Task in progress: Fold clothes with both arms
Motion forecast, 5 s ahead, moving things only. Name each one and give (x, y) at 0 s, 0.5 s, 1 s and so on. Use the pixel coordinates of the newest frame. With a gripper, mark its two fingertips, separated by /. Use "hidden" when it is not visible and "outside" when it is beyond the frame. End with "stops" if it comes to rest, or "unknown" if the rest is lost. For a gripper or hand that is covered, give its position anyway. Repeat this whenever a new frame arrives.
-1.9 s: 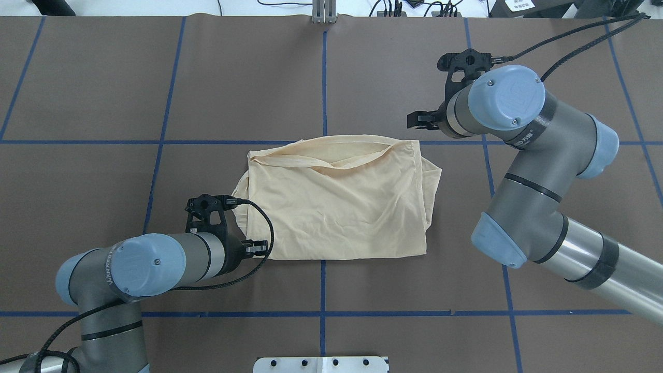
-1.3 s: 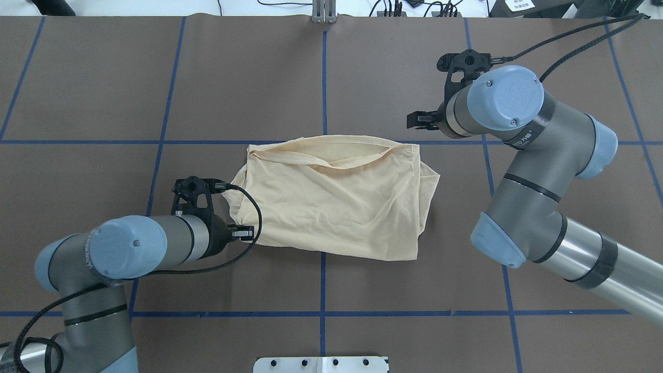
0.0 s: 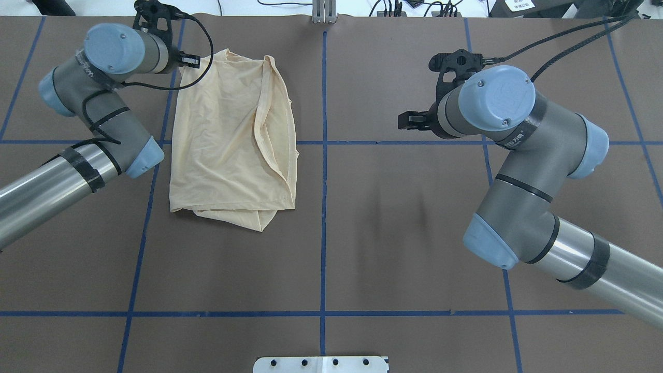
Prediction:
cream cloth garment: (232, 141) (232, 141) (232, 141) (232, 141) (232, 141) (232, 141) (232, 141) (232, 141) (242, 145) (256, 150) (268, 158)
robot's left gripper: (180, 59)/(188, 61) (139, 57)/(172, 68) (131, 61)/(165, 73) stops
robot's right gripper: (409, 125)/(450, 126) (351, 115)/(391, 122) (274, 129)/(312, 133) (269, 160)/(292, 157) (276, 170)/(292, 166) (274, 173)/(290, 170) (279, 174)/(286, 172) (282, 172)/(282, 172) (311, 174)/(311, 174) (330, 189)/(330, 189) (343, 201)/(343, 201)

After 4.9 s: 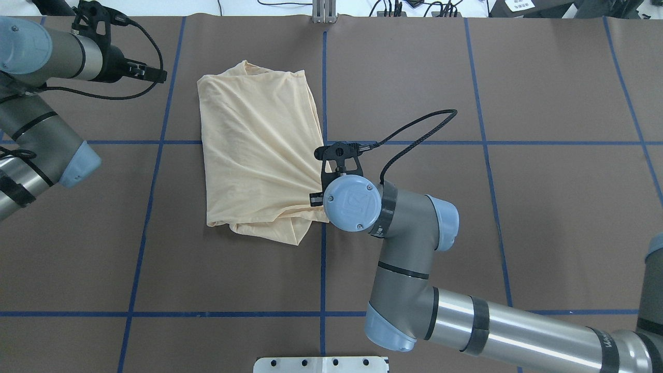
cream cloth garment: (262, 154) (282, 167) (292, 175) (295, 179) stops
robot's left gripper: (131, 66)/(165, 76) (131, 66)/(166, 77) (133, 67)/(167, 77) (133, 68)/(168, 77) (148, 86)/(182, 92) (197, 165)/(230, 166) (230, 229)/(261, 225) (240, 250)/(268, 245) (248, 250)/(264, 247) (257, 248)/(258, 248) (258, 248)/(259, 248)
robot's right gripper: (338, 195)/(338, 195) (359, 224)/(359, 224) (377, 250)/(377, 250) (358, 242)/(358, 242) (339, 202)/(353, 202) (344, 186)/(385, 185) (352, 181)/(394, 179) (352, 181)/(394, 179) (352, 181)/(394, 180) (344, 197)/(385, 202) (334, 228)/(370, 239)

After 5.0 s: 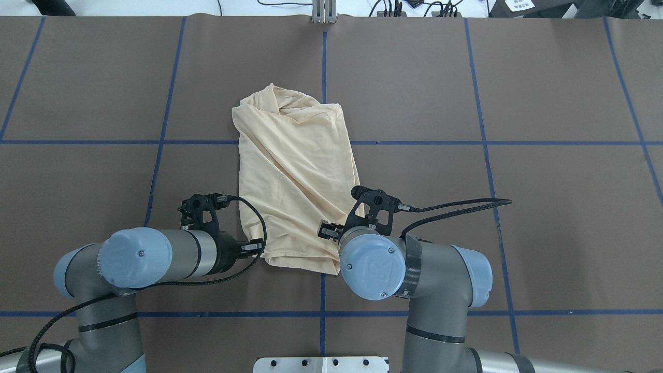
cream cloth garment: (298, 182) (298, 182) (298, 182) (298, 182) (298, 183) (299, 184) (322, 221) (322, 211) (322, 203) (321, 196) (322, 189)
robot's left gripper: (258, 248)/(259, 248) (259, 248)/(260, 248) (259, 247)/(260, 247) (259, 247)/(260, 247) (260, 247)/(261, 247) (273, 245)/(274, 244) (279, 257)/(280, 256) (273, 255)/(275, 255) (268, 204)/(269, 204) (261, 166)/(262, 166) (257, 145)/(265, 143)
robot's right gripper: (334, 228)/(370, 239) (330, 230)/(359, 242) (323, 228)/(350, 240) (319, 233)/(341, 244) (326, 238)/(329, 239) (339, 241)/(342, 242) (348, 280)/(351, 281) (362, 248)/(366, 249) (358, 194)/(361, 195) (348, 165)/(351, 166) (350, 146)/(360, 149)

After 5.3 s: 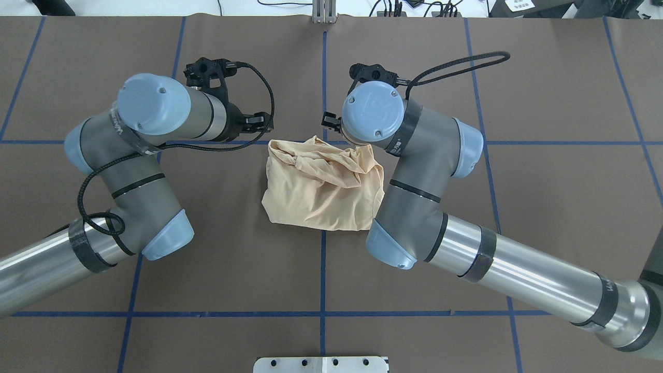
robot's left gripper: (239, 130)/(265, 127) (207, 117)/(243, 120) (202, 115)/(238, 119) (198, 116)/(235, 120) (195, 119)/(231, 123) (195, 119)/(231, 123) (143, 121)/(182, 129) outside/(42, 104) outside outside outside
robot's right gripper: (341, 129)/(367, 136) (304, 150)/(342, 157) (301, 190)/(319, 193) (305, 167)/(310, 168) (312, 133)/(315, 133) (298, 106)/(323, 111) (346, 98)/(389, 102) (490, 99)/(538, 90) (655, 116)/outside outside outside

